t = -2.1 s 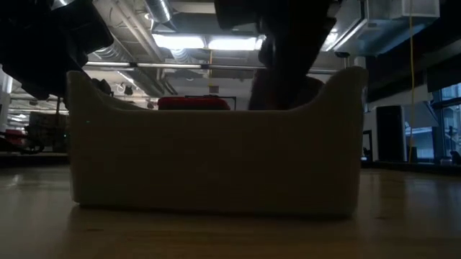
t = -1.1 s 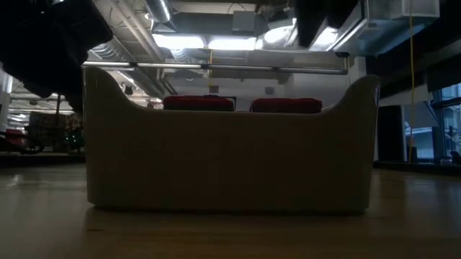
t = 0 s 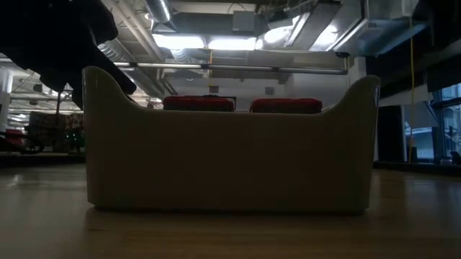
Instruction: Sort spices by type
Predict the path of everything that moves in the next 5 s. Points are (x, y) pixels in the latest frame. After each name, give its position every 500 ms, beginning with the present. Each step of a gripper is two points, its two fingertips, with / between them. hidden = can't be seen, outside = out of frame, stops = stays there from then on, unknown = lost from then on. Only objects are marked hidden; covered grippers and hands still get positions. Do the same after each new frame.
red-lidded patterned spice tin: hidden hidden hidden hidden hidden hidden hidden hidden hidden (300, 29) (307, 61)
robot's right gripper: outside/(449, 35) outside outside outside outside outside outside outside outside outside (320, 28)/(301, 50)

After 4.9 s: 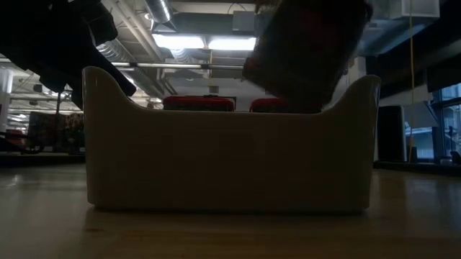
red-lidded patterned spice tin: (307, 52) (310, 99) (312, 131) (306, 136) (300, 142) stops
robot's right gripper: (322, 8)/(302, 36) (322, 72)/(302, 85) (329, 78)/(304, 92) outside/(314, 33) outside outside outside outside outside outside outside

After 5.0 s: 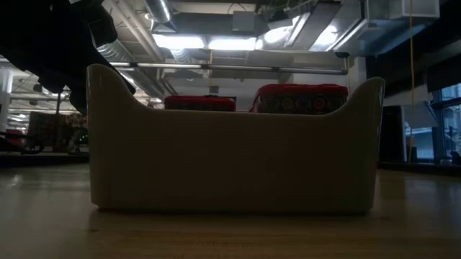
pale spice bottle: hidden hidden hidden hidden (449, 90) (378, 73) (278, 51) (282, 83) (284, 101) hidden hidden
robot's left gripper: (141, 113)/(134, 94) (141, 113)/(134, 94) (141, 113)/(134, 94) (141, 113)/(134, 94) (141, 113)/(134, 94) (141, 113)/(134, 94) (146, 113)/(141, 98) (157, 115)/(155, 106) (160, 116)/(161, 109) stops
robot's right gripper: outside outside outside outside outside (373, 25)/(366, 41) (285, 45)/(282, 51) (285, 94)/(279, 93) (289, 105)/(283, 104) (286, 119)/(280, 117) (284, 120)/(278, 118)

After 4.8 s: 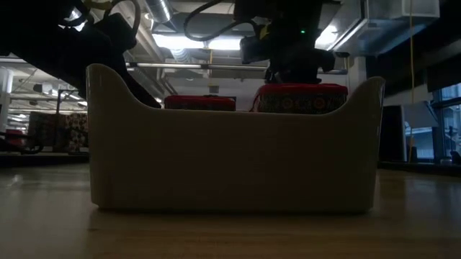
robot's left gripper: (160, 115)/(161, 109) (160, 116)/(159, 109) (163, 111)/(164, 101) (195, 92)/(200, 76) (181, 18)/outside outside outside outside outside outside outside
robot's right gripper: (285, 120)/(279, 118) (286, 104)/(279, 103) (304, 36)/(295, 44) (336, 72)/(331, 78) (335, 99)/(330, 101) (328, 96)/(327, 100) (324, 92)/(325, 98) stops

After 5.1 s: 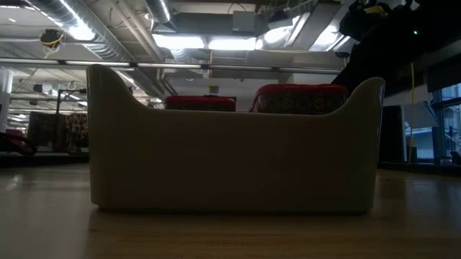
dark spice bottle: hidden hidden hidden (126, 79) (160, 87) (193, 95) (220, 101) hidden hidden hidden hidden
robot's left gripper: outside outside outside (127, 71)/(117, 66) (187, 54)/(189, 51) (214, 68)/(220, 66) (218, 100)/(226, 101) (219, 127)/(226, 131) (221, 125)/(229, 130) (221, 85)/(228, 88) (200, 85)/(201, 85)
robot's right gripper: (321, 91)/(324, 96) (323, 94)/(325, 97) (323, 94)/(326, 98) (325, 95)/(326, 98) (336, 109)/(335, 107) (341, 115)/(339, 109) (343, 117)/(340, 111) (344, 117)/(340, 111) (344, 117)/(340, 111) (337, 109)/(334, 106) (329, 105)/(325, 105)

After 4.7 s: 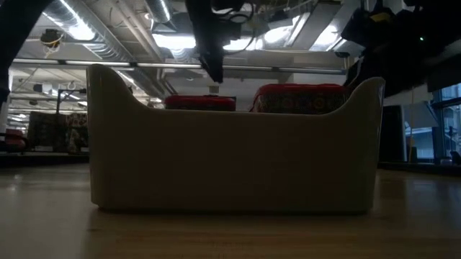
robot's left gripper: (216, 78)/(221, 80) (180, 80)/(180, 79) (147, 70)/(146, 70) (135, 78)/(134, 77) (123, 74)/(121, 72) stops
robot's right gripper: (331, 103)/(329, 102) (319, 103)/(318, 103) (336, 78)/(335, 80) (356, 69)/(355, 71) (359, 73)/(358, 74) (360, 81)/(359, 82) stops

